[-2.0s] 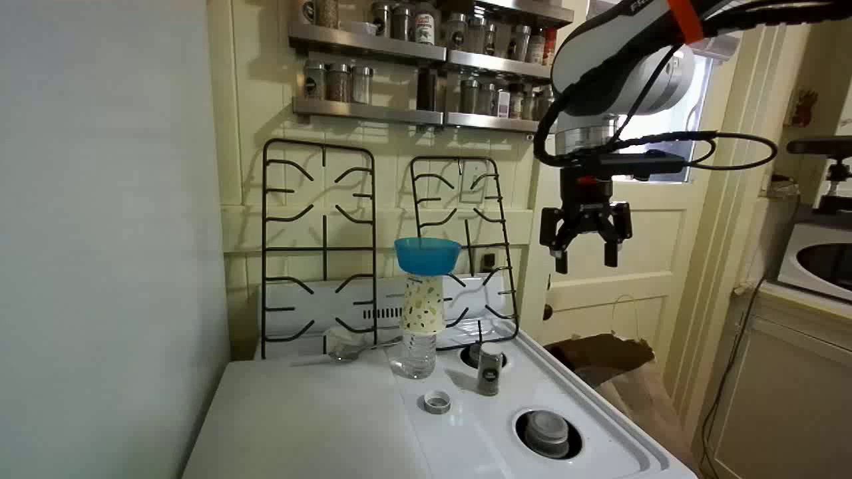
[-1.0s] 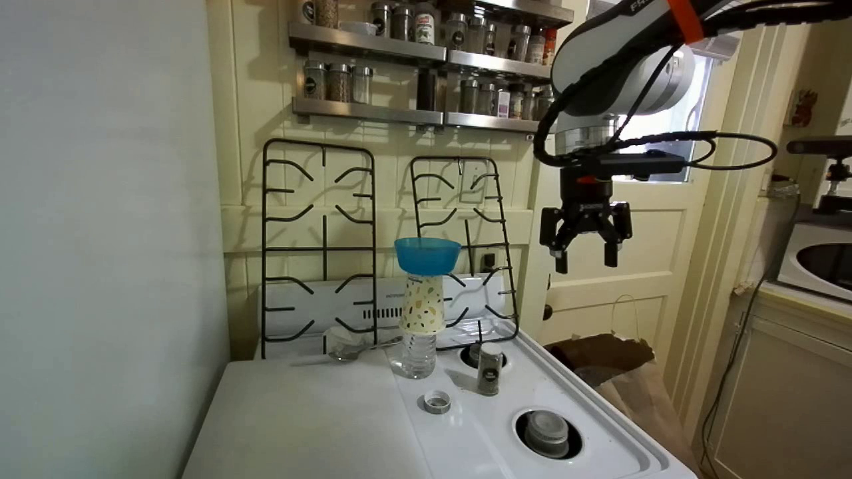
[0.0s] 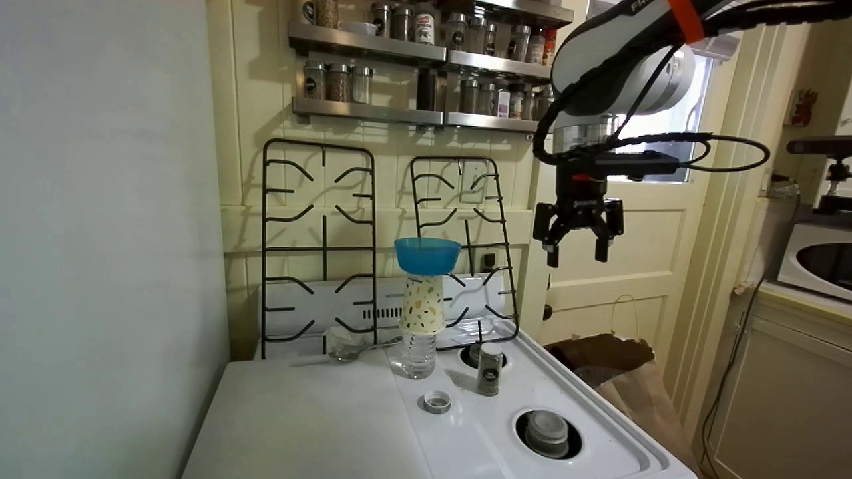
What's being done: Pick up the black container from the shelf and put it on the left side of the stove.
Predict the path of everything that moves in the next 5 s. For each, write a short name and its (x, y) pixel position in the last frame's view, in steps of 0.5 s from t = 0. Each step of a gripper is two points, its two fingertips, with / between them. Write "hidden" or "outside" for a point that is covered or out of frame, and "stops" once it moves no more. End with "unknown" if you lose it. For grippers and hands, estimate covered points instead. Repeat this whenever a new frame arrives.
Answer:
gripper: (600, 262)/(557, 267) (545, 206)/(505, 208) (511, 125)/(470, 124) (499, 89)/(459, 86) (481, 45)/(441, 43) (485, 47)/(445, 43) (486, 75)/(448, 67) (480, 90)/(442, 85) (482, 93)/(444, 90) (470, 91)/(433, 88) (454, 98)/(417, 96)

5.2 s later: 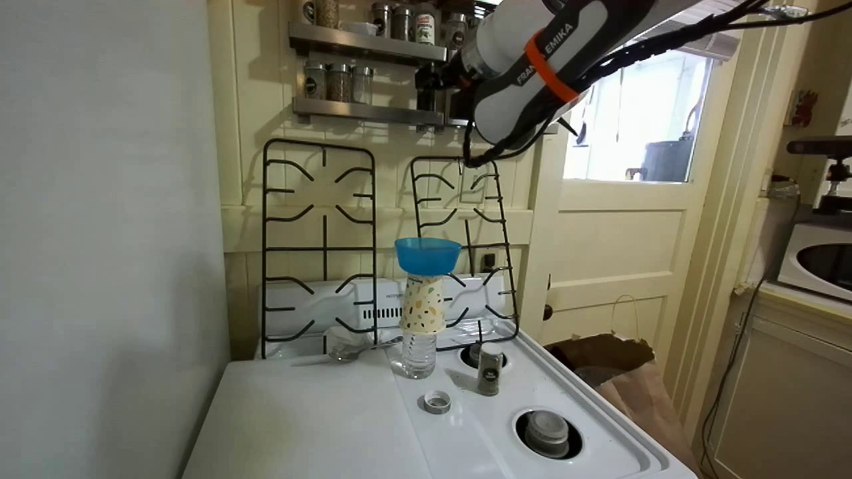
black spice jar: (426, 90) (426, 90) (426, 90) (426, 90) (426, 90) (423, 90) (421, 85) (428, 84) (431, 79) (435, 75) (438, 76)
gripper: (455, 100)/(419, 97) (447, 100)/(411, 97) (441, 103)/(405, 101) (431, 114)/(398, 114) (419, 110)/(402, 110) (414, 104)/(397, 106) (420, 94)/(404, 100) (431, 92)/(417, 102) (434, 88)/(422, 101) (440, 81)/(427, 95) (444, 82)/(429, 95)

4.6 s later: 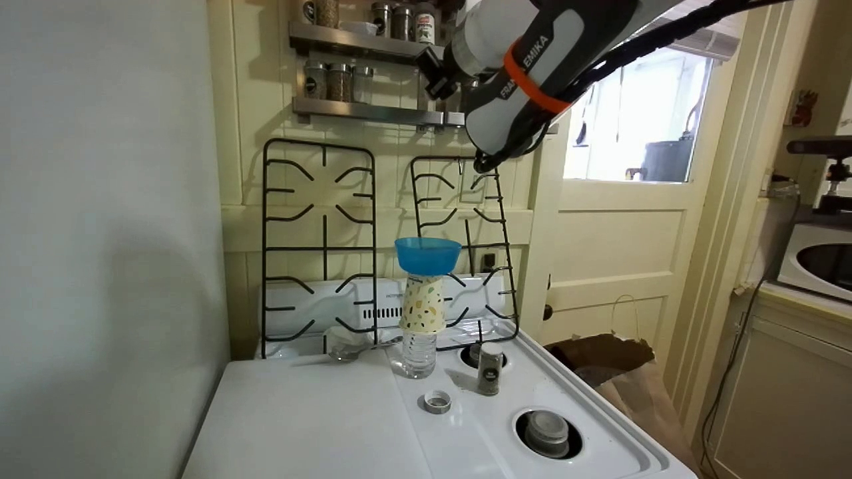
black spice jar: (437, 75) (436, 78) (407, 106) (368, 154) (377, 147) (362, 231) (354, 261) (347, 291) (338, 301) (327, 302) (317, 303)
gripper: (442, 80)/(429, 95) (441, 86)/(426, 98) (413, 119)/(397, 126) (371, 170)/(352, 173) (384, 162)/(365, 163) (367, 247)/(349, 253) (367, 294)/(350, 303) (365, 316)/(353, 331) (332, 311)/(321, 327) (344, 337)/(336, 354) (331, 316)/(317, 330)

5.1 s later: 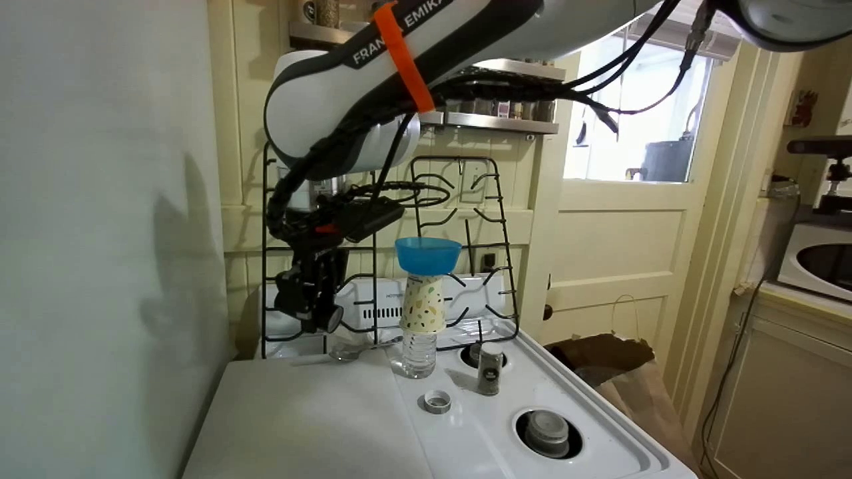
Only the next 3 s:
black spice jar: (315, 303) (321, 316) (327, 328) (335, 368) (341, 405) (339, 422) (338, 438)
gripper: (326, 315)/(311, 329) (321, 313)/(298, 324) (346, 331)/(318, 339) (346, 379)/(316, 381) (350, 422)/(320, 421) (348, 447)/(315, 444) (370, 451)/(305, 442)

